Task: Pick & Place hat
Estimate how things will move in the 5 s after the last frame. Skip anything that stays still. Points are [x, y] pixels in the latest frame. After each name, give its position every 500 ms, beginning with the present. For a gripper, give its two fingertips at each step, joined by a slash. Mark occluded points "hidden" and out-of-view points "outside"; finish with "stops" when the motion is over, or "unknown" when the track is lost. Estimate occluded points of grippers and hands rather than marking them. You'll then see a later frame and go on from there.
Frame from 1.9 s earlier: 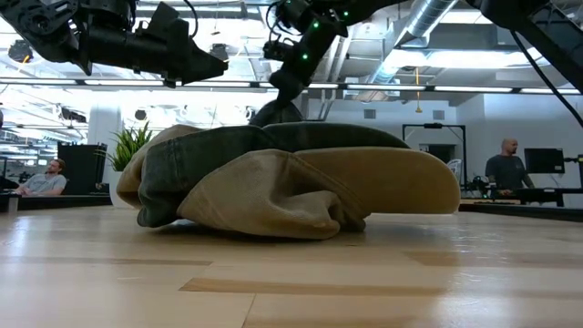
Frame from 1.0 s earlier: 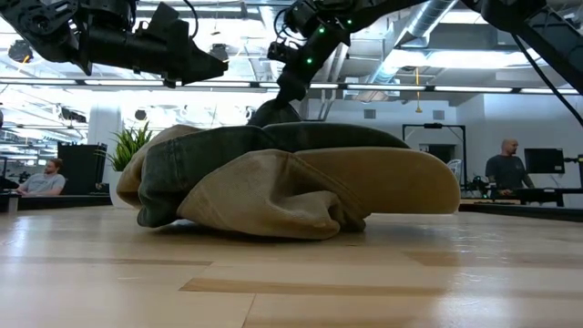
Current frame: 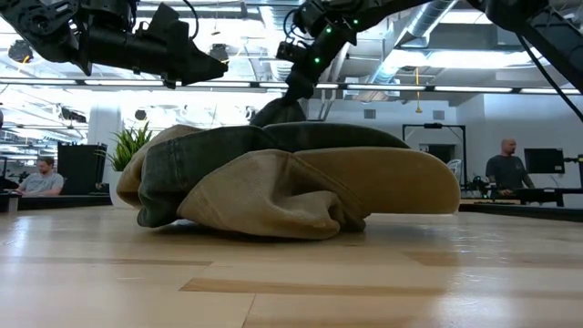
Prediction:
robot's left gripper: [224, 73]/[228, 69] [224, 73]/[228, 69] [224, 73]/[228, 69] [224, 73]/[228, 69] [224, 73]/[228, 69] [224, 74]/[227, 70] [227, 71]/[228, 66] [226, 52]/[222, 43] [214, 34]/[207, 21] [243, 53]/[237, 38] [252, 84]/[244, 68]
robot's right gripper: [282, 103]/[282, 103] [282, 107]/[282, 107] [288, 123]/[288, 122] [284, 125]/[284, 123] [282, 120]/[283, 117] [285, 69]/[290, 72] [313, 25]/[300, 45] [315, 56]/[304, 77] [312, 38]/[311, 52] [364, 70]/[372, 83] [336, 60]/[342, 82]

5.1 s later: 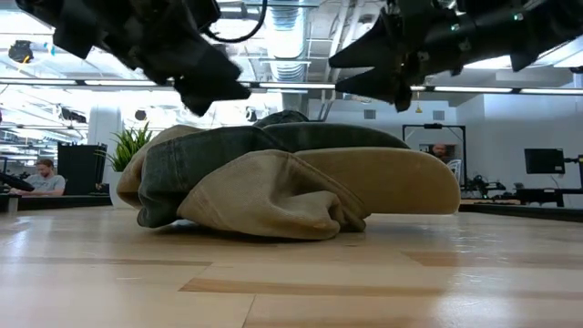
dark green cap: [264, 169] [264, 169] [264, 169] [264, 169] [264, 169] [265, 153] [268, 88] [309, 70] [372, 62] [373, 46] [455, 56]
tan cap: [314, 191] [314, 191] [314, 191] [314, 191] [314, 191] [311, 187] [297, 182] [304, 183] [335, 181] [375, 183] [375, 182]
tan cap: [196, 169] [196, 169] [196, 169] [196, 169] [196, 169] [195, 163] [191, 136] [210, 131] [232, 135] [266, 128] [269, 132]
robot's left gripper: [244, 91]/[233, 74] [231, 93]/[217, 74] [231, 92]/[218, 72] [213, 72]/[193, 47] [218, 73]/[200, 49] stops
robot's right gripper: [330, 65]/[335, 87] [294, 45]/[293, 62] [330, 79]/[325, 81] [327, 105]/[325, 105] [339, 127]/[336, 127] [329, 116]/[328, 117] [325, 14]/[325, 14] outside outside outside outside

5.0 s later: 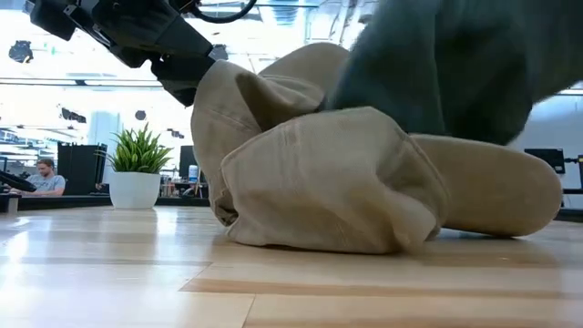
dark green cap: [455, 56] [440, 34] [425, 11] [388, 8] [337, 18] [326, 11] [321, 5] [321, 2] [321, 3] [323, 11] [323, 13]
tan cap: [375, 182] [375, 183] [375, 183] [375, 183] [375, 183] [375, 183] [428, 177] stops
tan cap: [269, 132] [249, 137] [228, 142] [220, 144] [220, 144] [223, 135] [239, 9] [150, 100] [141, 123] stops
robot's left gripper: [219, 74]/[201, 51] [222, 75]/[204, 54] [222, 75]/[204, 54] [222, 75]/[204, 53] [222, 75]/[204, 53] [230, 55]/[211, 33] outside outside [215, 85]/[184, 58] outside [245, 3]/outside

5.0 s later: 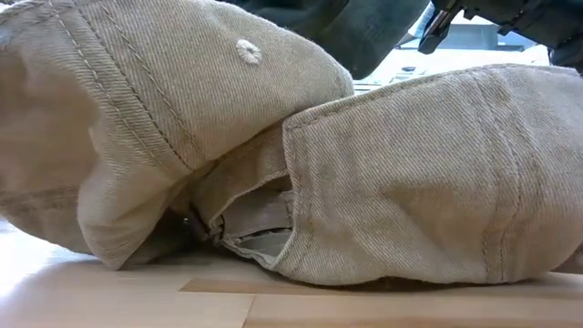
robot's left gripper: [245, 3]/outside outside outside outside outside outside outside outside outside outside outside

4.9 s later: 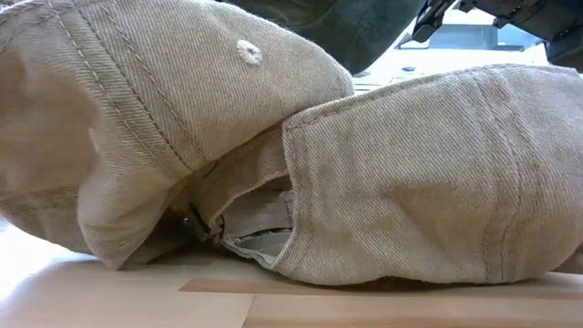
dark green cap: [319, 9] [312, 5] [312, 2] [321, 2] [329, 1] [335, 1] [335, 1] [335, 1] [343, 1] [352, 0] [348, 1]

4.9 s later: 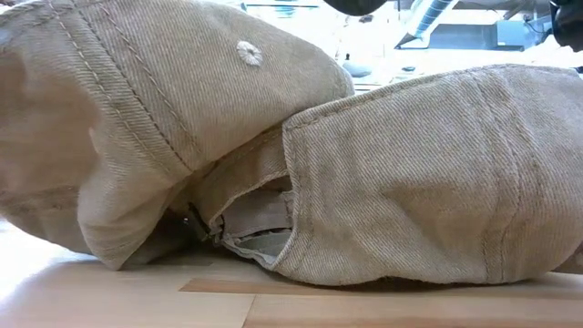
dark green cap: [352, 1] [335, 1] [319, 2] [316, 3] [315, 3] [314, 4] [314, 5] [314, 5] [315, 7] [291, 38] [290, 42]

